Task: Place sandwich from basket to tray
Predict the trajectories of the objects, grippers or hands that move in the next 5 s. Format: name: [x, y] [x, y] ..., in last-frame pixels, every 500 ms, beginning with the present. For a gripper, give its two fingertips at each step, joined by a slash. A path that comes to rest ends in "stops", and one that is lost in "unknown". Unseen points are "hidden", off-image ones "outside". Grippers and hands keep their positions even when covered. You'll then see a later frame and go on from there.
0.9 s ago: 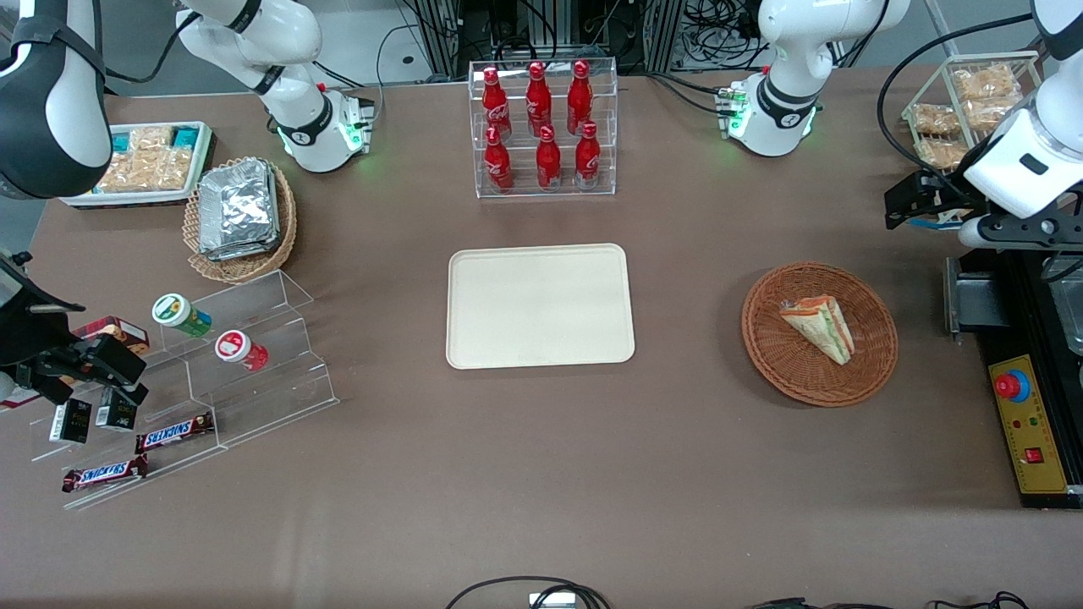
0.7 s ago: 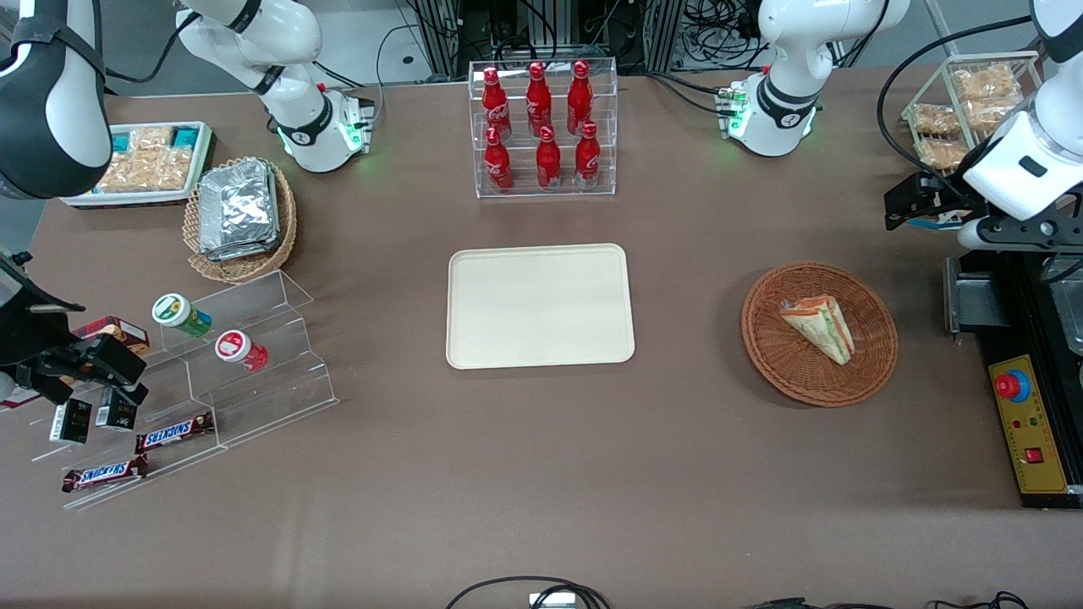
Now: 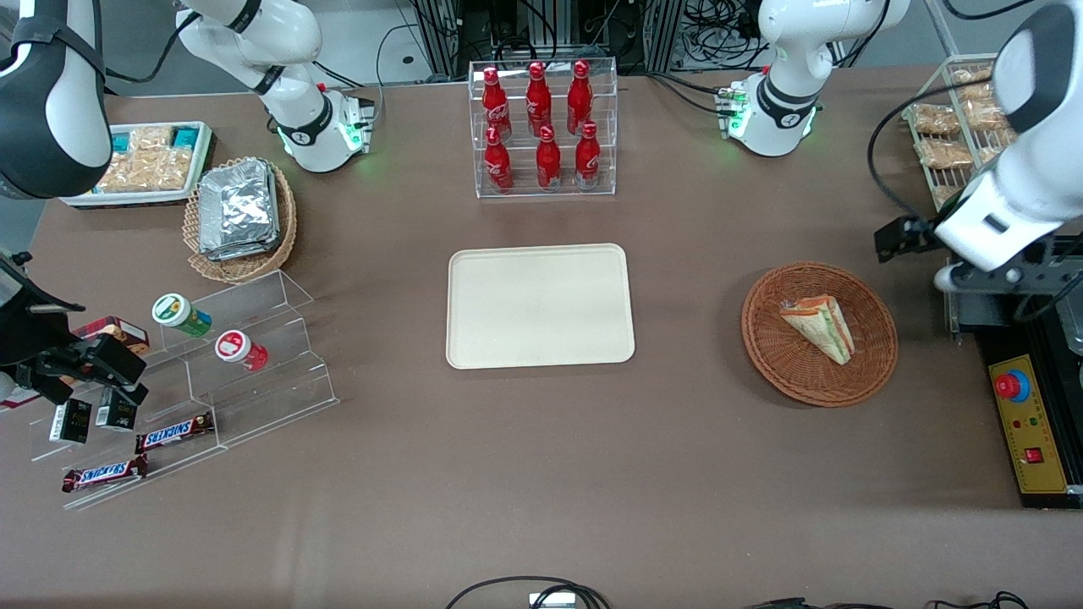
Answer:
wrapped triangular sandwich: [821, 326] [821, 326] [821, 326] [821, 326] [821, 326] [821, 326] [821, 326] [825, 326] [823, 325] [786, 320] [720, 312]
gripper: [884, 256]/[952, 256] [870, 283]/[928, 280] [859, 293]/[911, 283] [841, 312]/[884, 293] [820, 321]/[857, 299] [813, 324]/[849, 302] [807, 328]/[839, 306] [814, 323]/[826, 315] [825, 316]/[833, 311] [779, 309]/[789, 306] [707, 290]/[717, 289]

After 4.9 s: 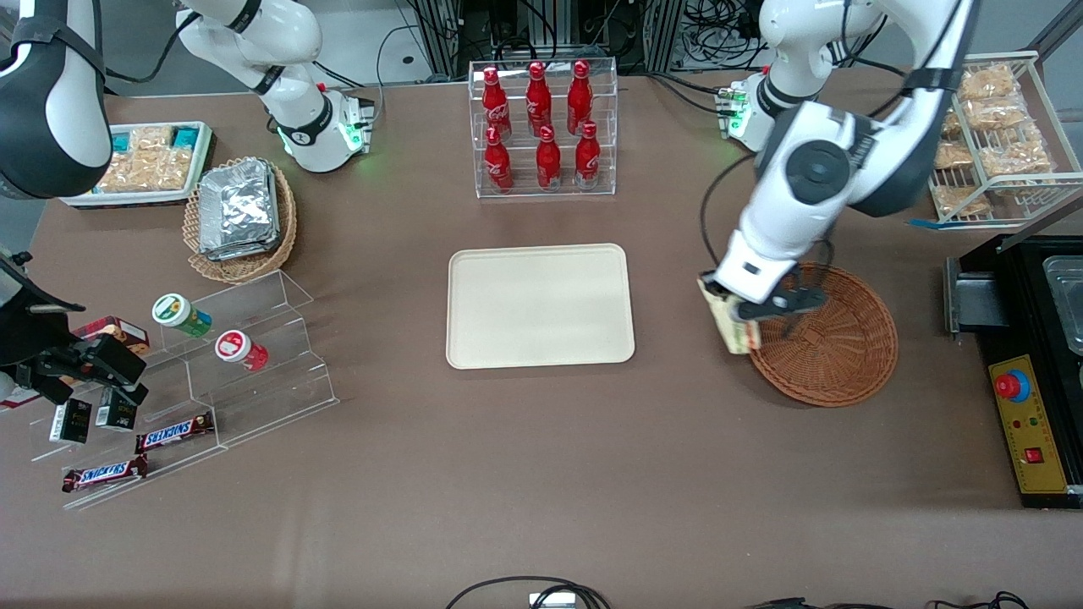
wrapped triangular sandwich: [733, 315] [675, 301] [620, 289] [602, 291] [588, 293] stops
gripper: [722, 296]/[732, 294] [654, 268]/[664, 268] [615, 270]/[624, 271] [588, 277]/[595, 278] [582, 279]/[594, 280] [570, 279]/[604, 282] [570, 306]/[616, 303] [622, 337]/[673, 324] [706, 358]/[757, 334] [781, 346]/[837, 323] [843, 323]/[906, 307]

